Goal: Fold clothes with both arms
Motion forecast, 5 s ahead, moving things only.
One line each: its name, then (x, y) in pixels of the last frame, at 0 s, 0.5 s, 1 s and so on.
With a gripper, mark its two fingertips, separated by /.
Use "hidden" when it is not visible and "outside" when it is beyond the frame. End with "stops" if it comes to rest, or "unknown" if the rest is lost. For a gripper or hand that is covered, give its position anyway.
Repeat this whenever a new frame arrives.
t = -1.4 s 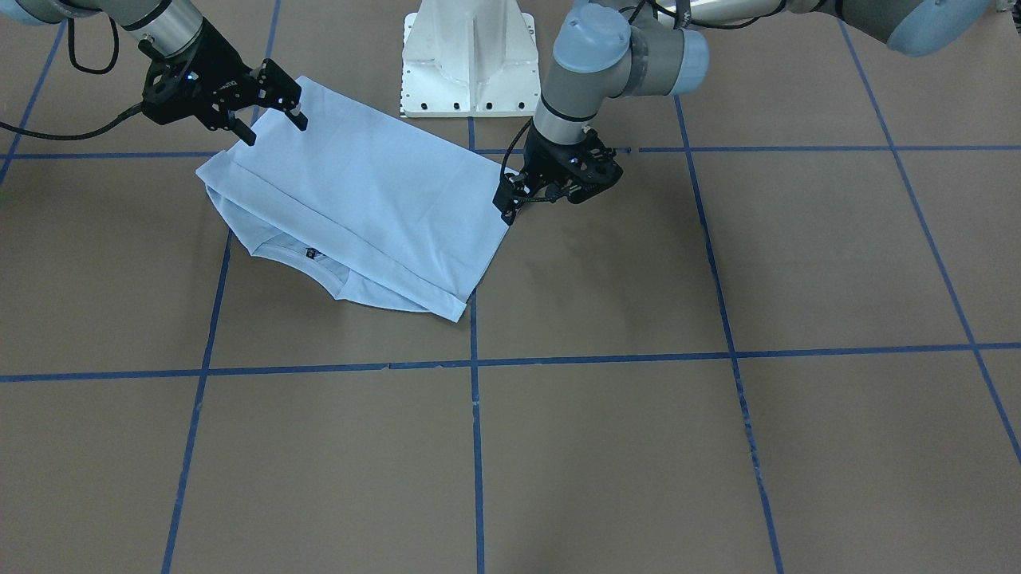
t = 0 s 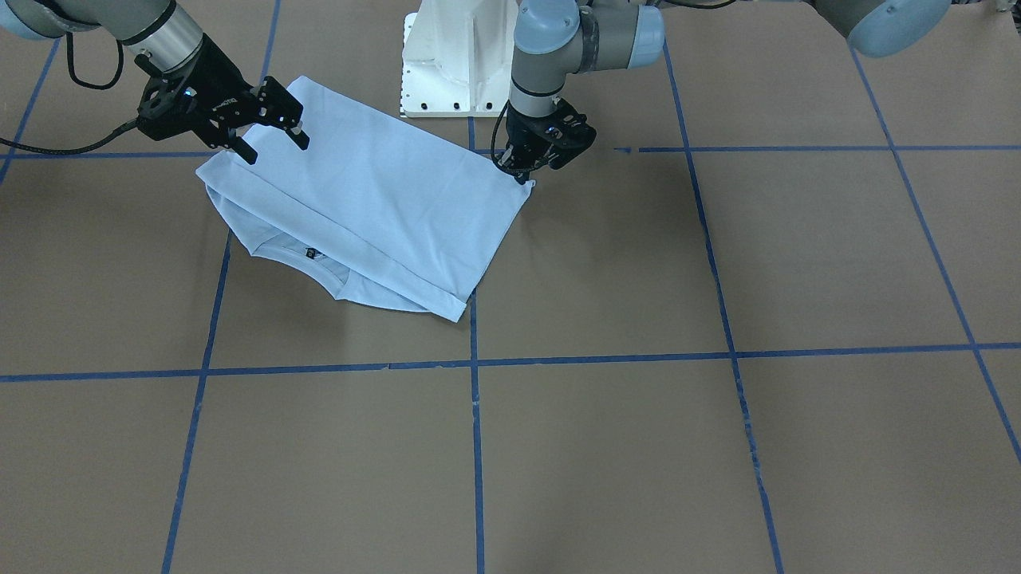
light blue T-shirt: (361, 206) (389, 229) (417, 252) (443, 276) (454, 299) (464, 322) (473, 340) stops
robot's left gripper: (522, 183)/(519, 184) (530, 202)/(530, 202) (570, 266)/(570, 266) (582, 349)/(581, 349) (564, 428)/(564, 428) (578, 461)/(578, 461) (582, 473)/(582, 473) (605, 479)/(583, 485) (637, 438)/(579, 447) (662, 361)/(604, 365) (667, 326)/(610, 329)
robot's right gripper: (306, 148)/(258, 162) (304, 153)/(256, 166) (306, 158)/(257, 171) (305, 169)/(256, 181) (308, 172)/(260, 184) (324, 174)/(275, 187) (329, 182)/(280, 195) (337, 182)/(288, 195) (368, 191)/(316, 207) (427, 209)/(373, 228) (451, 200)/(404, 225)

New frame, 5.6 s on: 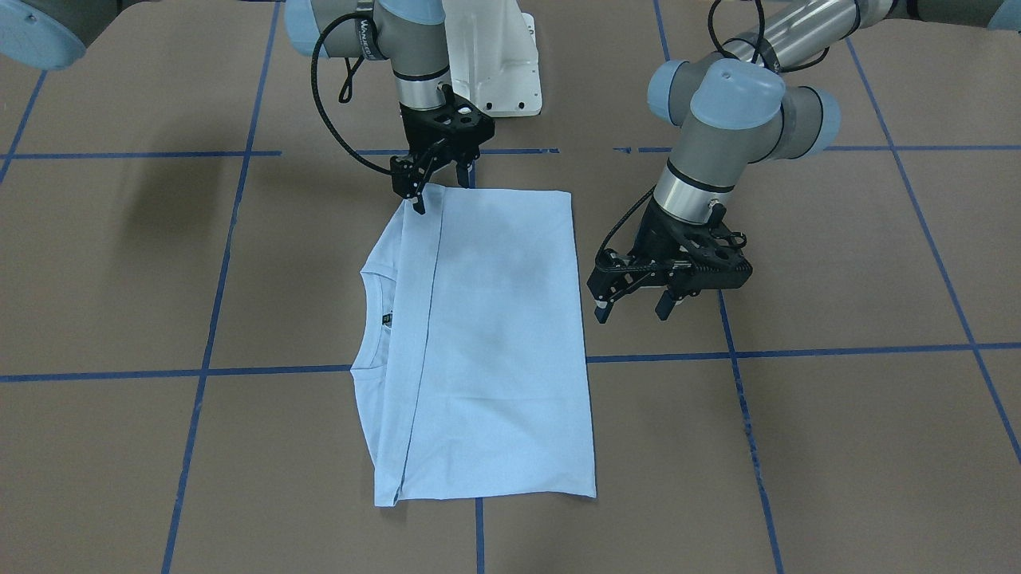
robot's left gripper: (657, 319)/(601, 321) (648, 315)/(593, 317) (647, 315)/(591, 317) (645, 314)/(590, 316) (644, 314)/(589, 315) stops
robot's right gripper: (462, 189)/(422, 213) (458, 186)/(425, 207) (453, 186)/(428, 202) (448, 192)/(433, 201) (449, 190)/(434, 199) (450, 190)/(435, 199) (442, 194)/(441, 195) (439, 198)/(438, 198) (411, 200)/(410, 200) (385, 192)/(384, 192) (367, 197)/(365, 198)

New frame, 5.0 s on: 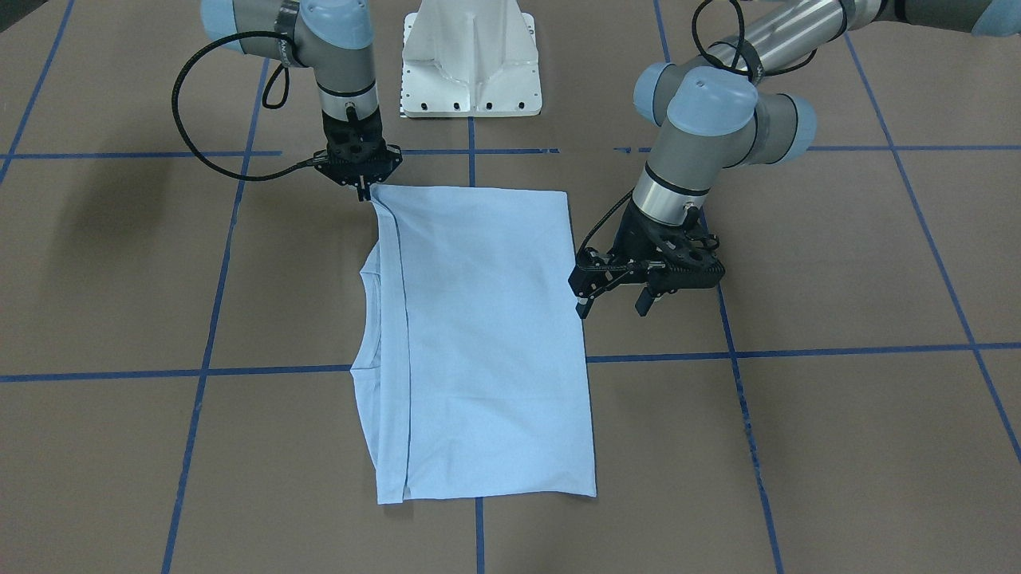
robot's left gripper: (636, 315)/(581, 317) (635, 321)/(580, 322) (634, 322)/(580, 322) (633, 322)/(578, 322) (632, 322)/(577, 322) (628, 321)/(573, 321) (625, 321)/(570, 321) (612, 316)/(557, 315) (606, 314)/(551, 312) (601, 301)/(547, 300) (593, 250)/(548, 260)
robot's right gripper: (366, 198)/(364, 198) (389, 204)/(349, 210) (417, 216)/(364, 224) (408, 220)/(356, 228) (401, 225)/(349, 232) (393, 228)/(341, 235) (385, 233)/(333, 241) (359, 246)/(305, 253) (350, 255)/(293, 264) (372, 243)/(314, 255) (381, 212)/(322, 226)

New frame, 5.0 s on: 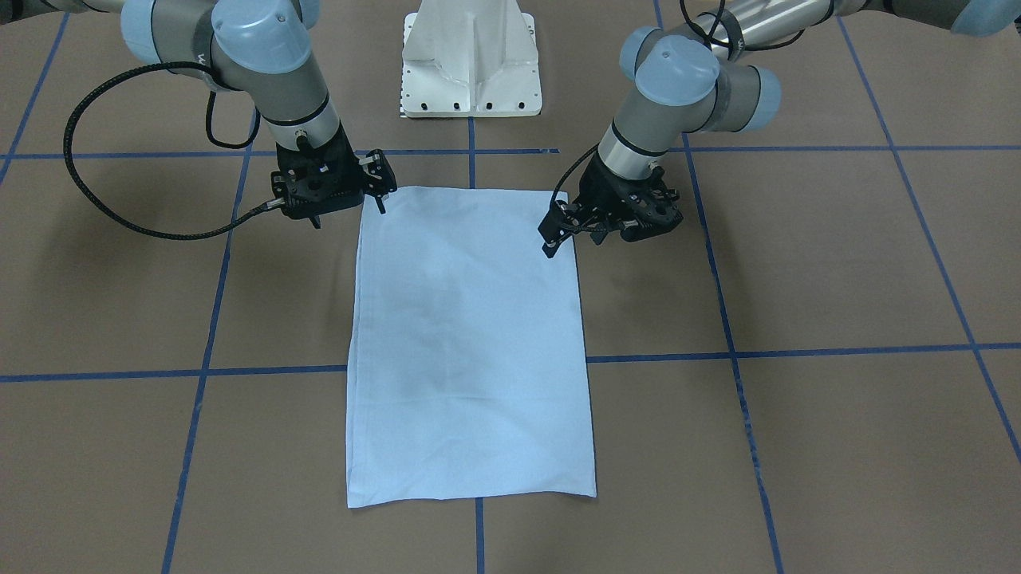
robot's left gripper: (592, 246)/(547, 256) (580, 197)/(539, 217) (576, 192)/(536, 213) (577, 195)/(541, 213) (572, 193)/(540, 209) (570, 194)/(541, 208) (570, 197)/(543, 210) (571, 198)/(544, 211) (571, 199)/(545, 212) (561, 204)/(553, 208) (553, 199)/(551, 201)

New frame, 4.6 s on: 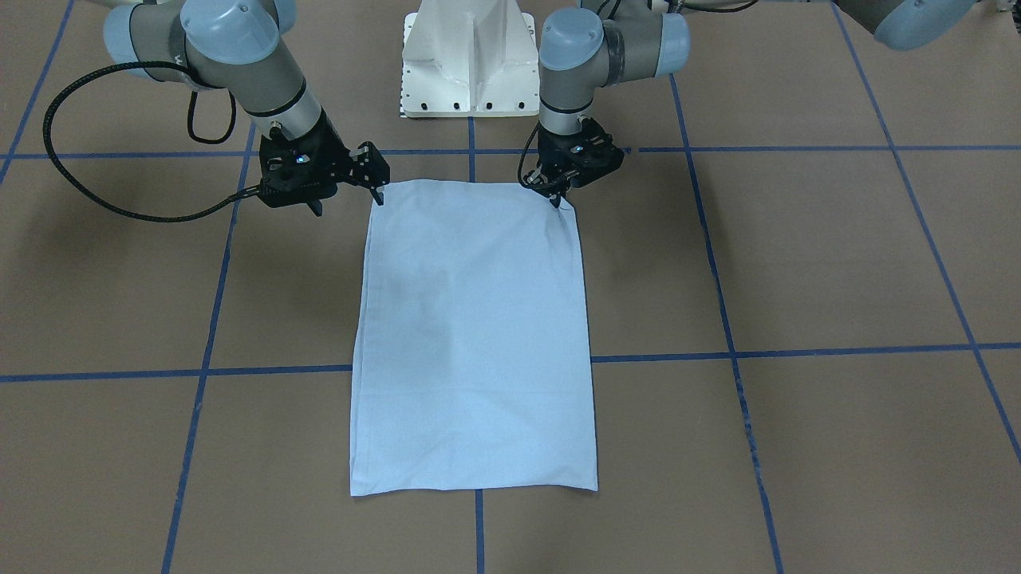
light blue T-shirt: (474, 338) (475, 333) (475, 328) (476, 324) (477, 319) (477, 318) (477, 317) (479, 313) (482, 288) (486, 262) (489, 246)
robot's left gripper: (558, 205)/(555, 207) (551, 195)/(549, 196) (547, 178)/(544, 179) (543, 173)/(541, 174) (540, 169)/(538, 170) (540, 168)/(537, 169) (539, 167)/(537, 168) (539, 167)/(536, 167) (538, 166)/(536, 167) (537, 139)/(534, 140) (536, 94)/(533, 95)
robot's right gripper: (380, 203)/(324, 213) (381, 201)/(325, 210) (421, 180)/(371, 177) (433, 175)/(391, 162) (423, 189)/(382, 173) (419, 195)/(379, 179) (420, 195)/(382, 179) (410, 192)/(397, 187) (408, 188)/(406, 187) (417, 159)/(415, 159) (417, 111)/(415, 110)

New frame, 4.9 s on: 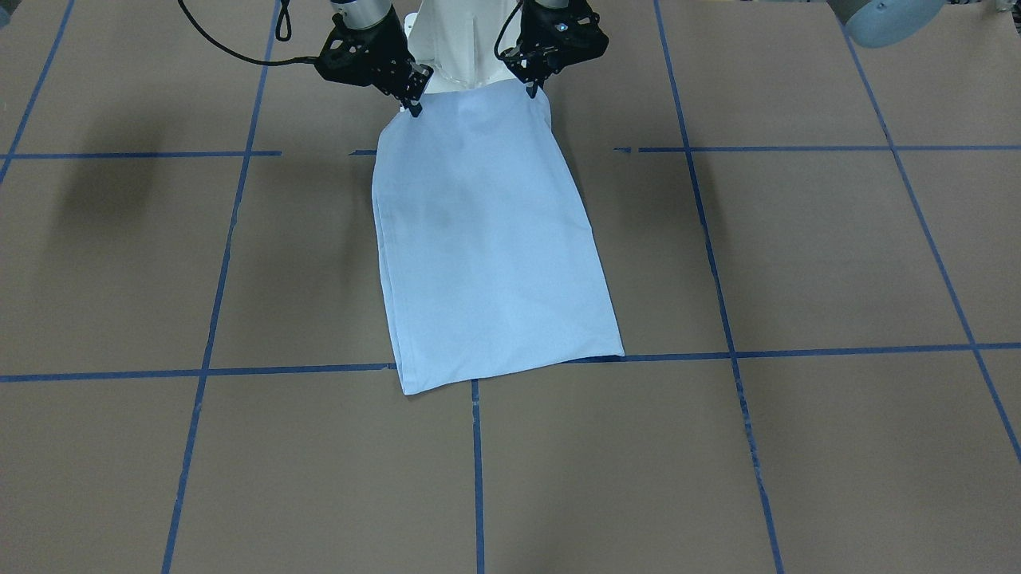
light blue T-shirt: (488, 242) (493, 257) (497, 276) (499, 298) (498, 308) (498, 317) stops
robot's left gripper: (535, 98)/(532, 99) (543, 107)/(540, 108) (572, 168)/(569, 169) (580, 236)/(578, 237) (636, 339)/(612, 353) (681, 360)/(627, 388) (720, 344)/(660, 364) (938, 337)/(858, 341) outside outside outside
robot's right gripper: (417, 117)/(415, 116) (423, 134)/(421, 133) (436, 206)/(433, 205) (452, 267)/(450, 266) (446, 349)/(440, 347) (442, 403)/(392, 391) (421, 382)/(358, 375) (197, 368)/(120, 378) outside outside outside

